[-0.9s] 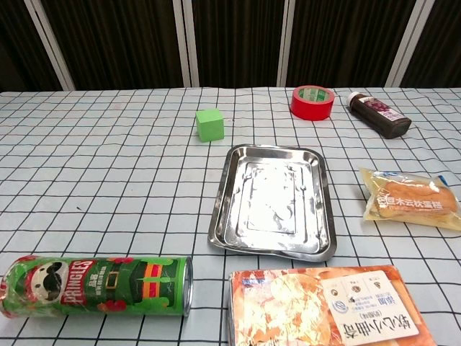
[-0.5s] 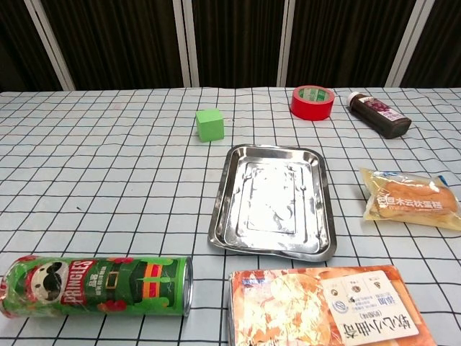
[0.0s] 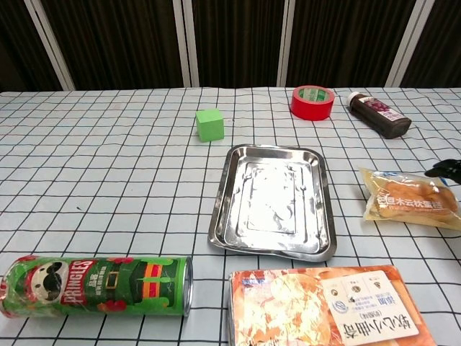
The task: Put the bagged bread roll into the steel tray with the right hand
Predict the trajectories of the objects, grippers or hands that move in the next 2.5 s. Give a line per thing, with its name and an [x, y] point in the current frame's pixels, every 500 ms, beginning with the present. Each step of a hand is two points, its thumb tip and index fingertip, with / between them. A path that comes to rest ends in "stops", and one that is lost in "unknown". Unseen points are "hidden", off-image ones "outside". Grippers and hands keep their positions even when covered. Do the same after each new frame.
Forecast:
bagged bread roll: [412, 200] [412, 200] [397, 198] [353, 186] [288, 176] [268, 183]
right robot hand: [460, 241]/[425, 174] [428, 225]/[382, 156] [402, 215]/[378, 167] [352, 199]/[339, 164] [295, 187]/[266, 142] [285, 193]/[240, 132]

